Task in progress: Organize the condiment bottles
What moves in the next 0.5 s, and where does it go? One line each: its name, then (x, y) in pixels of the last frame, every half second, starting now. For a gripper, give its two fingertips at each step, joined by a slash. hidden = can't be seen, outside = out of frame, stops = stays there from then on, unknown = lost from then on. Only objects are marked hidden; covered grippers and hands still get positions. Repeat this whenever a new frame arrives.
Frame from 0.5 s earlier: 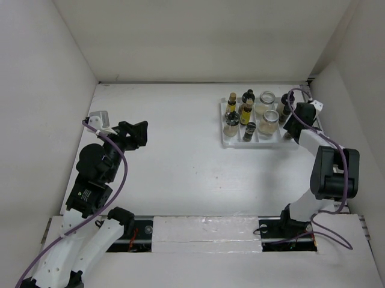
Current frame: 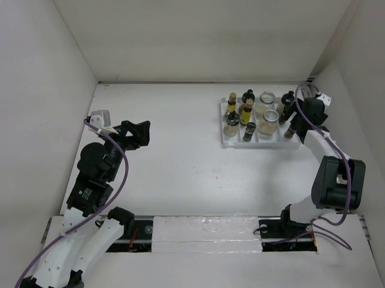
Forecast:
robot's right gripper: (289, 115)/(306, 125) (279, 97)/(301, 97)

